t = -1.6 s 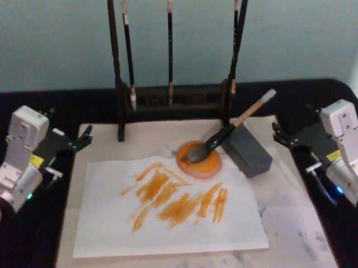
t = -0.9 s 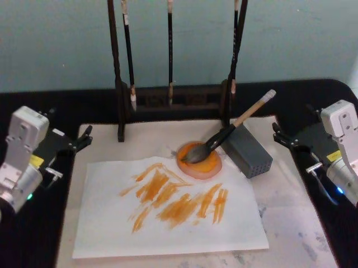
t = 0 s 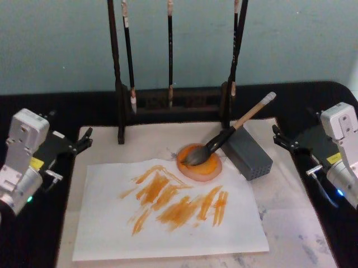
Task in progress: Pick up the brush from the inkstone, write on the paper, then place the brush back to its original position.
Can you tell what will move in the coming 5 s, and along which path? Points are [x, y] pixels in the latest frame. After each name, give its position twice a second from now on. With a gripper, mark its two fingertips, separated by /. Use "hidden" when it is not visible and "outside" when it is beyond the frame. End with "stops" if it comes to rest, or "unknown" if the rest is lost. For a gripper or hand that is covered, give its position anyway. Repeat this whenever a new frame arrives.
robot's right gripper: [274, 124]/[307, 106] [274, 124]/[307, 106] [272, 122]/[304, 107] [265, 115]/[290, 116] [258, 103]/[276, 115] [252, 95]/[268, 110] [246, 95]/[262, 110] [246, 95]/[262, 110] [249, 98]/[259, 107] [253, 102]/[256, 105] [253, 102]/[256, 105]

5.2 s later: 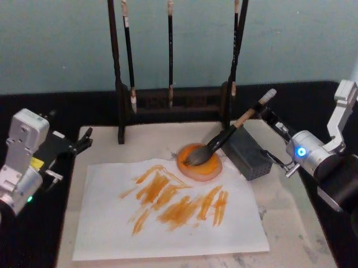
large wooden-handled brush: [227, 131] [228, 118] [231, 120] [231, 124] [224, 132] [212, 143] [199, 155] [195, 155] [196, 159] [200, 163] [208, 165]
robot's right gripper: [253, 100]/[256, 102] [251, 82]/[254, 85] [248, 76]/[252, 77] [239, 87]/[245, 85] [221, 104]/[227, 98] [196, 122]/[201, 115] [186, 135]/[191, 128] [185, 130]/[189, 123] [184, 136]/[188, 129] [190, 144]/[194, 137] [199, 147]/[204, 140]

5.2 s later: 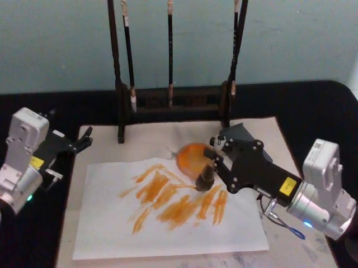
large wooden-handled brush: [211, 165] [222, 168] [225, 156] [228, 144] [230, 128] [230, 110] [230, 111] [231, 113] [232, 116] [231, 120] [230, 125]
robot's right gripper: [204, 147]/[209, 140] [216, 149]/[221, 142] [225, 150]/[230, 143] [228, 137]/[233, 130] [234, 100]/[240, 94] [241, 75]/[246, 72] [247, 73]/[251, 73] [252, 76]/[256, 78] [253, 82]/[256, 84] [255, 86]/[257, 89] [253, 93]/[256, 96]

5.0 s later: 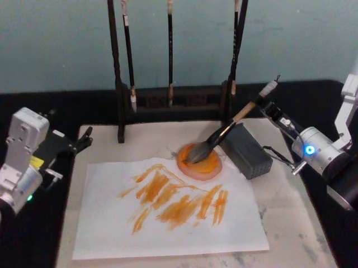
robot's right gripper: [253, 93]/[256, 95] [253, 95]/[255, 98] [254, 95]/[257, 98] [251, 93]/[257, 99] [248, 89]/[261, 103] [248, 89]/[261, 103] [253, 91]/[267, 105] [260, 99]/[279, 107] [241, 103]/[271, 96] [232, 114]/[263, 104] [232, 115]/[263, 104]

